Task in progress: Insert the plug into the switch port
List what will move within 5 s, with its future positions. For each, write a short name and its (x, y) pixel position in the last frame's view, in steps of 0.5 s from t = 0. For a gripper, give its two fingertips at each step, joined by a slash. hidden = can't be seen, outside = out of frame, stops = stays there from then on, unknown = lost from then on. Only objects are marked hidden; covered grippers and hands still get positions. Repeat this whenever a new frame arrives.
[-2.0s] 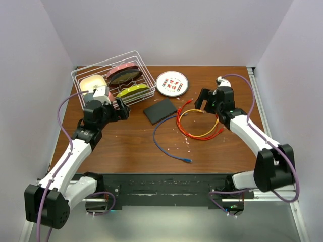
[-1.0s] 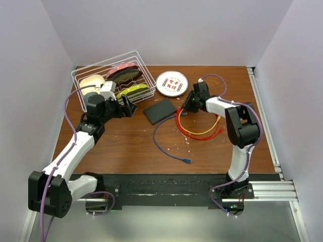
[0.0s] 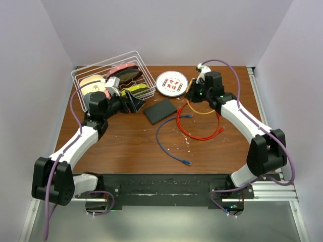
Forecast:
yellow ethernet cable: (199, 103) (182, 113) (171, 122) (170, 123) (168, 126) (170, 130) stops
robot's left gripper: (133, 100)/(145, 101) (147, 100)/(153, 100) (154, 102)/(157, 102) (159, 101)/(159, 101) (157, 106)/(157, 106) (157, 108)/(157, 108) (157, 108)/(157, 108) (156, 106)/(156, 107) (153, 100)/(155, 105) (146, 96)/(153, 102) (151, 102)/(154, 109)
robot's right gripper: (185, 96)/(185, 96) (160, 118)/(160, 118) (158, 120)/(158, 120) (155, 123)/(160, 119) (156, 114)/(161, 108) (156, 116)/(158, 111) (154, 117)/(156, 114) (152, 116)/(153, 115) (152, 118)/(152, 118) stops

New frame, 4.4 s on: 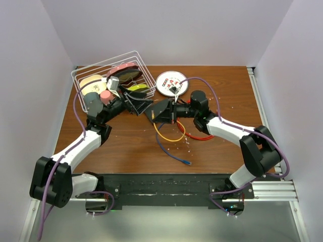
yellow ethernet cable: (170, 130) (170, 129) (170, 128) (170, 127) (170, 121) (159, 115) (158, 114) (158, 114) (158, 114) (162, 108) (152, 122)
robot's left gripper: (146, 94)/(153, 100) (150, 101)/(154, 108) (152, 106)/(153, 111) (154, 108)/(155, 114) (156, 109)/(156, 110) (147, 99)/(148, 99) (146, 100)/(146, 100) (146, 100)/(146, 100) (144, 99)/(146, 99) (136, 91)/(149, 97) (149, 99)/(154, 115)
robot's right gripper: (153, 120)/(153, 120) (153, 120)/(153, 120) (153, 120)/(153, 120) (153, 120)/(153, 119) (153, 120)/(154, 113) (152, 107)/(163, 97) (149, 110)/(159, 104) (147, 111)/(152, 107) (146, 108)/(146, 108) (157, 101)/(157, 101) (156, 118)/(156, 118)

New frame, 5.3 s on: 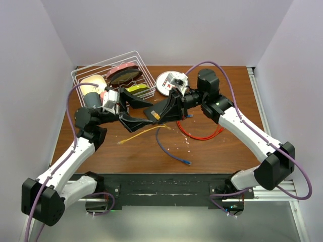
yellow ethernet cable: (146, 130) (145, 127) (144, 123) (143, 112) (146, 112) (148, 112) (148, 114) (159, 110) (180, 111) (194, 113) (194, 111)
robot's left gripper: (153, 104)/(153, 120) (157, 112)/(156, 118) (158, 112)/(158, 112) (153, 94)/(153, 94) (151, 92)/(151, 92) (151, 92)/(151, 92) (151, 93)/(151, 93) (145, 92)/(154, 94) (139, 93)/(151, 94) (141, 105)/(154, 105) (141, 112)/(153, 112)
robot's right gripper: (158, 121)/(157, 121) (157, 123)/(157, 122) (157, 125)/(154, 114) (157, 108)/(166, 93) (152, 104)/(162, 94) (152, 100)/(159, 94) (153, 98)/(154, 97) (159, 95)/(159, 94) (197, 82)/(197, 82) (179, 109)/(179, 109) (176, 105)/(176, 105)

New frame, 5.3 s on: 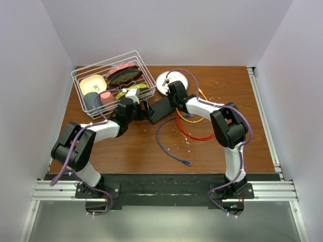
yellow ethernet cable: (194, 109) (194, 109) (194, 109) (190, 111) (186, 109) (177, 116) (176, 117) (174, 128) (171, 142) (172, 148) (172, 149)
black network switch: (160, 110) (160, 110) (160, 111) (155, 118) (153, 120) (142, 134) stops
blue ethernet cable: (170, 139) (170, 139) (170, 139) (170, 140) (170, 140) (170, 142) (170, 142) (169, 142) (167, 144) (166, 147) (166, 148)
red ethernet cable: (195, 124) (195, 124) (195, 124) (195, 124) (195, 124) (194, 125) (194, 125) (194, 125) (191, 127) stops
red ethernet cable: (198, 127) (198, 127) (198, 127) (197, 127) (197, 127) (196, 128) (196, 128) (196, 128) (192, 129) stops
robot's left gripper: (141, 111)/(154, 111) (143, 105)/(155, 104) (145, 102)/(155, 102) (146, 109)/(157, 110) (144, 113)/(154, 115) (137, 121)/(148, 121) (129, 118)/(142, 118) (125, 127)/(137, 127) (123, 131)/(134, 129) (128, 130)/(137, 129) (128, 130)/(137, 129)
robot's right gripper: (174, 102)/(174, 102) (174, 101)/(175, 101) (173, 102)/(173, 102) (168, 111)/(168, 111) (162, 108)/(162, 108) (149, 119)/(149, 119) (155, 110)/(155, 110) (153, 133)/(153, 132) (147, 150)/(147, 149) (144, 157)/(144, 157) (146, 153)/(146, 153)

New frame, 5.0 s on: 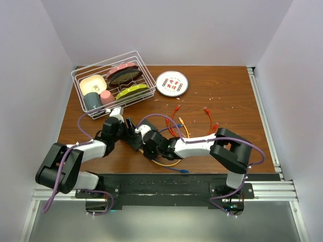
robot's left gripper: (128, 130)/(137, 129) (128, 128)/(138, 127) (130, 128)/(139, 126) (130, 128)/(139, 127) (131, 128)/(139, 127) (133, 128)/(140, 127) stops

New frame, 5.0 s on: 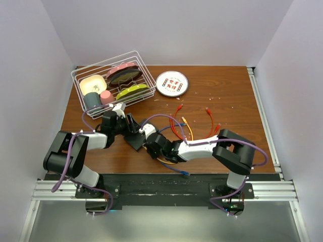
yellow ethernet cable: (175, 146) (175, 146) (174, 146) (173, 146) (173, 145) (171, 145) (171, 145) (168, 145) (167, 145) stops
black network switch: (140, 135) (140, 135) (140, 135) (139, 135) (139, 135) (138, 134) (136, 134) (134, 131) stops
blue ethernet cable: (166, 148) (166, 148) (165, 148) (164, 148) (163, 148) (162, 148) (161, 149) (159, 150) stops
robot's left gripper: (134, 128)/(141, 127) (134, 128)/(141, 127) (134, 128)/(140, 127) (134, 128)/(139, 128) (133, 129)/(138, 128) (133, 128)/(137, 128) (132, 128)/(136, 127) (142, 131)/(142, 131) (140, 132)/(144, 131) (138, 130)/(145, 129) (144, 121)/(153, 122)
robot's right gripper: (148, 150)/(149, 150) (148, 150)/(149, 150) (146, 149)/(146, 149) (145, 149)/(145, 148) (145, 148)/(145, 148) (144, 148)/(144, 148) (142, 148)/(142, 147) (136, 143)/(137, 143) (137, 144)/(141, 141) (142, 138)/(156, 131) (167, 121)/(183, 119)

